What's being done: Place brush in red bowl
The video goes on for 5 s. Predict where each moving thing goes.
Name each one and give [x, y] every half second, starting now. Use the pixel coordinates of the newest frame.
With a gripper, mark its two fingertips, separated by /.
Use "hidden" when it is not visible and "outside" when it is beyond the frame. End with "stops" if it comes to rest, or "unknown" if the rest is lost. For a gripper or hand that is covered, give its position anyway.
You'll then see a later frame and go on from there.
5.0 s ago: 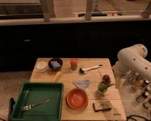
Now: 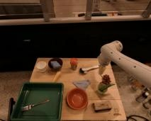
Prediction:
robot's right gripper: [100, 74]/[99, 60] [100, 75]/[97, 61] [100, 76]/[96, 62] [99, 76]/[96, 63] [100, 76]/[95, 63] [100, 77]/[96, 64] [101, 77]/[97, 64] [101, 77]/[97, 64] [102, 76]/[98, 64] [103, 76]/[99, 64] [103, 77]/[100, 64]

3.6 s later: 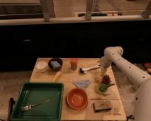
white dish brush with black bristles: [90, 69] [90, 69] [90, 69] [90, 69] [90, 69] [90, 69] [90, 69] [90, 69] [92, 72] [93, 71] [94, 70]
robot's right gripper: [102, 77]/[98, 64] [102, 76]/[98, 64] [103, 76]/[99, 64] [103, 77]/[99, 64] [99, 76]/[96, 64] [97, 77]/[93, 64] [96, 77]/[92, 65] [95, 78]/[92, 67] [94, 74]/[93, 71] [95, 72]/[94, 72] [95, 71]/[95, 70]

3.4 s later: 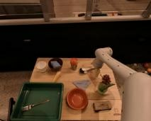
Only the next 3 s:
white dish brush with black bristles: [90, 69] [91, 71] [93, 71] [94, 70] [94, 69] [94, 68] [94, 67]
robot's right gripper: [95, 78]/[91, 66] [94, 75]/[92, 70] [94, 73]/[94, 72] [95, 71]/[95, 70] [95, 69]/[95, 69] stops

